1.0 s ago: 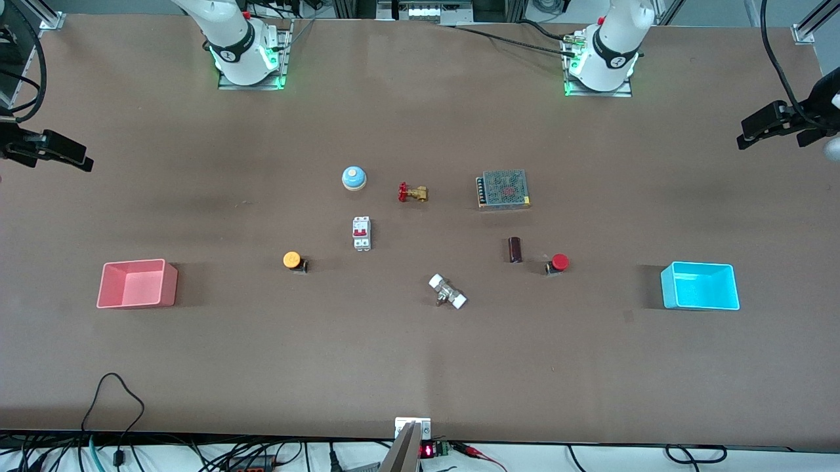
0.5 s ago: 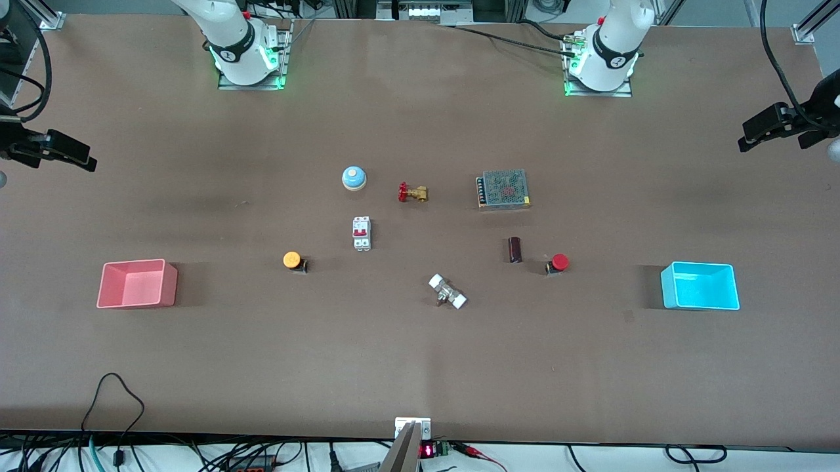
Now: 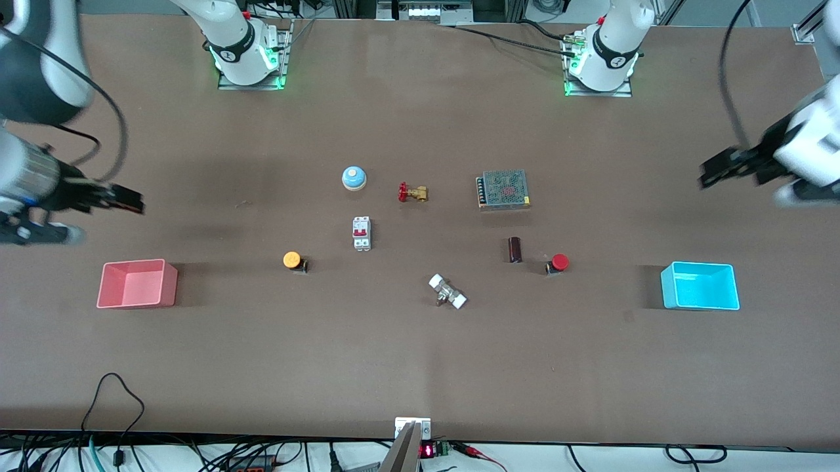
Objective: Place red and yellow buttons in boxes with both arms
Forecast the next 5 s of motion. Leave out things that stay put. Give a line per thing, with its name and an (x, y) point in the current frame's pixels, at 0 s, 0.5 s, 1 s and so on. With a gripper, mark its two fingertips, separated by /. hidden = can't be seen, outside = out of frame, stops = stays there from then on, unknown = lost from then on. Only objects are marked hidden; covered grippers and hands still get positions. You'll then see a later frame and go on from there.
yellow push button: (295, 262) (295, 262) (295, 262) (295, 262) (295, 262) (295, 262) (293, 264) (256, 279) (200, 289) (144, 277) (136, 277)
red push button: (556, 264) (556, 264) (556, 264) (556, 264) (556, 264) (556, 264) (556, 264) (611, 271) (678, 279) (712, 283) (706, 285)
robot's left gripper: (705, 182)/(757, 179) (617, 229)/(660, 226) (560, 257)/(597, 252) (547, 261)/(582, 257) (540, 264)/(574, 260) (540, 265)/(572, 261) (550, 268)/(564, 267) (587, 279)/(600, 277) (685, 287)/(699, 287) (707, 291)/(722, 292) (699, 293)/(713, 294)
robot's right gripper: (91, 208)/(138, 209) (193, 251)/(236, 250) (247, 261)/(285, 260) (271, 261)/(307, 258) (273, 260)/(308, 258) (276, 259)/(307, 258) (285, 260)/(300, 260) (266, 279)/(280, 279) (184, 285)/(200, 285) (134, 271)/(150, 268) (116, 269)/(131, 265)

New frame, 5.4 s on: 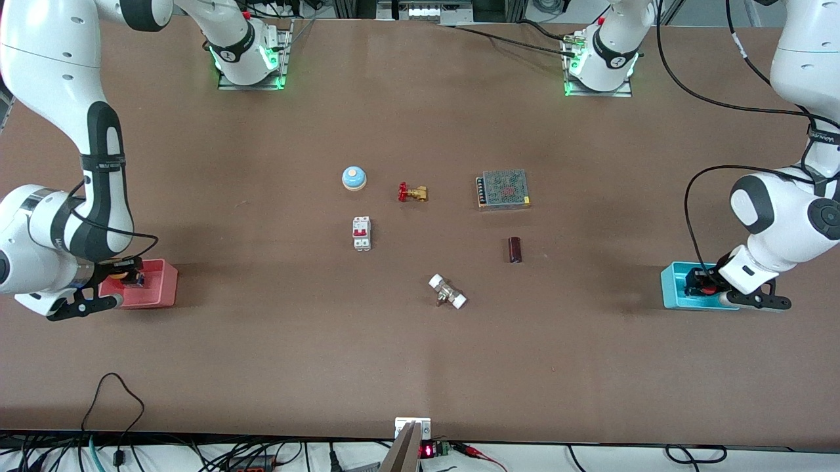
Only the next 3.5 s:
robot's left gripper: (693, 291)/(708, 293) (687, 290)/(722, 293) (705, 286)/(743, 291) (741, 256)/(784, 261) (729, 219)/(776, 222) (702, 197)/(755, 198) (721, 188)/(775, 186) (739, 155)/(795, 153)
robot's right gripper: (119, 271)/(134, 267) (127, 273)/(142, 270) (132, 275)/(149, 272) (112, 286)/(151, 278) (87, 291)/(129, 284) (114, 258)/(157, 256) (58, 217)/(105, 215) (28, 192)/(84, 191)

